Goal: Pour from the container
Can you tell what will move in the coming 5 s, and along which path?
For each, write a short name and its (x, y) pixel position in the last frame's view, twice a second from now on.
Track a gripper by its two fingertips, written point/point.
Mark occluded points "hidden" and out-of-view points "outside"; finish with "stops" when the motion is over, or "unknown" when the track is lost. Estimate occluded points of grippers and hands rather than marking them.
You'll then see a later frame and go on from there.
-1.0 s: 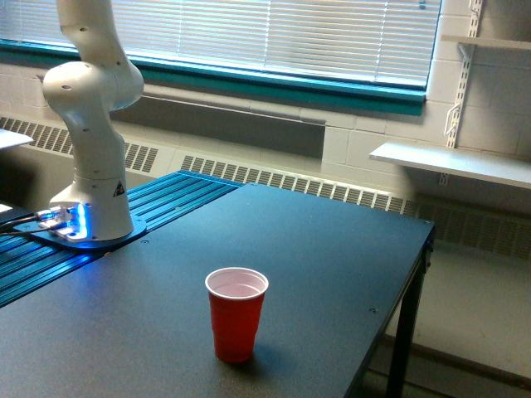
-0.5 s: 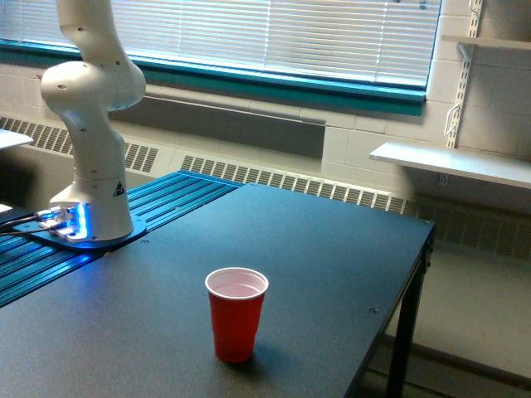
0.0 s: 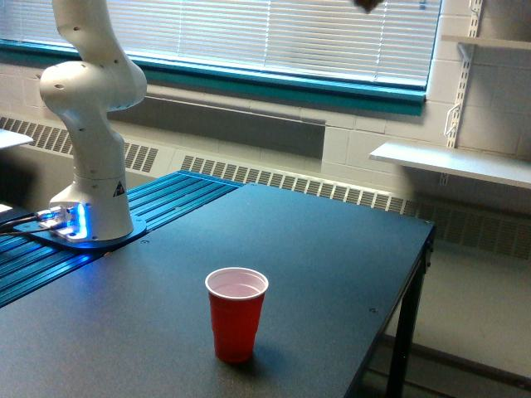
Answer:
clear plastic container: (377, 0) (343, 7) (304, 50) (272, 87) (242, 123) (222, 154) (218, 175) (215, 192) (217, 202) (216, 209) (212, 213)
brown almonds: (368, 2) (329, 22) (288, 66) (255, 106) (226, 140) (208, 166) (204, 182) (202, 197) (203, 206) (205, 211) (203, 216)
gripper: outside (341, 12)/(343, 12) (299, 56)/(302, 56) (267, 99)/(270, 99) (234, 138)/(238, 137) (216, 164)/(220, 163) (212, 181)/(216, 180) (208, 195)/(212, 195) (209, 203)/(213, 204) (208, 209)/(212, 209) (205, 213)/(209, 213)

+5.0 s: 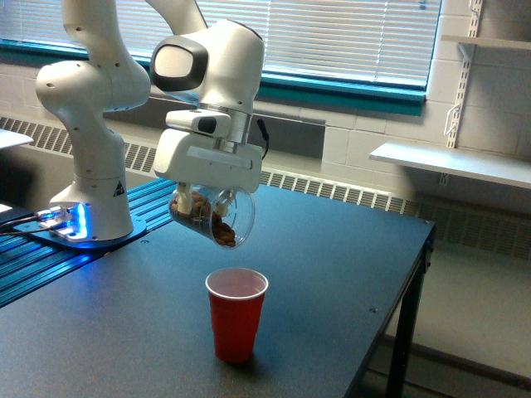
clear plastic container: (212, 213) (214, 215) (214, 219) (215, 222) (216, 224) (217, 225) (222, 228) (221, 231) (220, 231) (221, 233) (222, 235)
brown almonds: (203, 216) (205, 219) (209, 224) (212, 229) (209, 230) (211, 231) (217, 236) (217, 239) (216, 243) (218, 249) (218, 253)
gripper: (205, 213)/(209, 213) (205, 214)/(209, 215) (207, 216)/(210, 217) (206, 219)/(210, 220) (207, 220)/(210, 222) (208, 221)/(211, 222) (212, 222)/(215, 223) (212, 224)/(215, 225) (211, 226)/(214, 227) (212, 227)/(215, 228) (213, 231)/(216, 232)

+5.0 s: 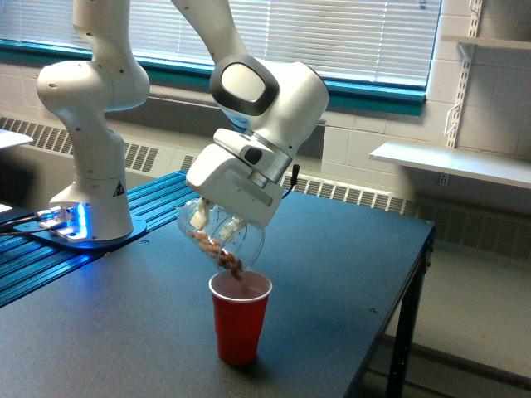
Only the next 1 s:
brown almonds: (218, 253) (237, 279) hidden

